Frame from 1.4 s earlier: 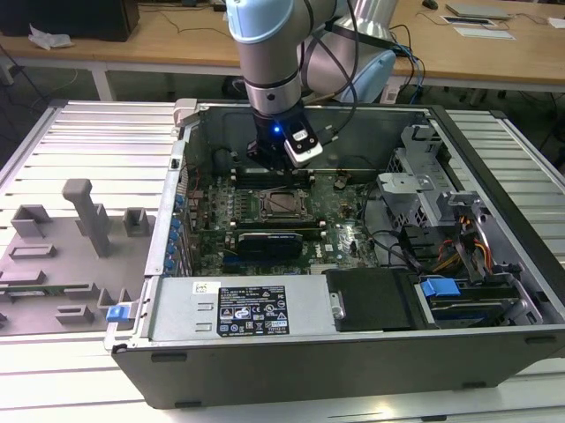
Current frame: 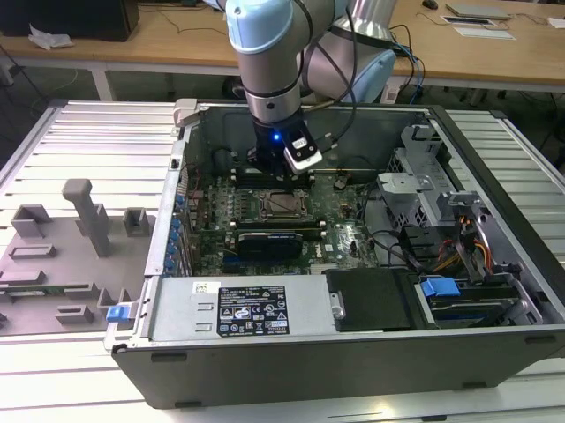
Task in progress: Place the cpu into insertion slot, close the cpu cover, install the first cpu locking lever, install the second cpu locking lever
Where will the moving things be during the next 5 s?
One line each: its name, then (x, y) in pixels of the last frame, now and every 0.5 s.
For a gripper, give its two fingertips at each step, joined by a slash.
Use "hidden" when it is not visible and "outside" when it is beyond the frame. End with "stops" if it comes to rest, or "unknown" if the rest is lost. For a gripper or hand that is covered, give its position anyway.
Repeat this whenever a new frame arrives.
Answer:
gripper: (291, 189)/(290, 189) (291, 189)/(291, 189) (291, 186)/(291, 186) (292, 185)/(291, 185) (292, 183)/(292, 183) (292, 183)/(292, 183) (287, 186)/(287, 186) (284, 189)/(284, 189) (282, 193)/(282, 193) (282, 198)/(282, 198) (282, 201)/(282, 201)

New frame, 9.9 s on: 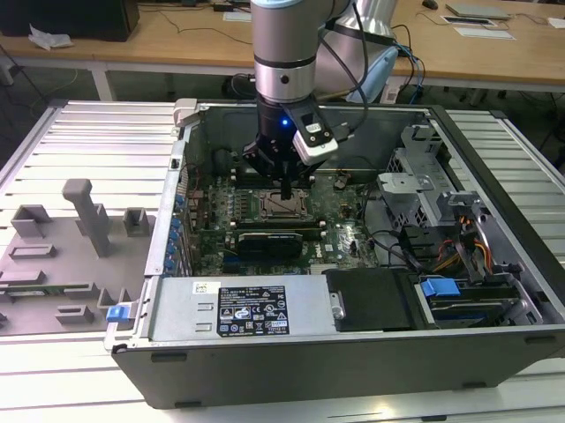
gripper: (287, 197)/(287, 197) (288, 200)/(287, 200) (288, 203)/(288, 203) (287, 206)/(286, 206) (284, 207)/(284, 207) (282, 209)/(281, 209) (281, 209)/(281, 209) (280, 211)/(280, 211) (276, 213)/(275, 213) (273, 215)/(273, 215) (269, 216)/(268, 216)

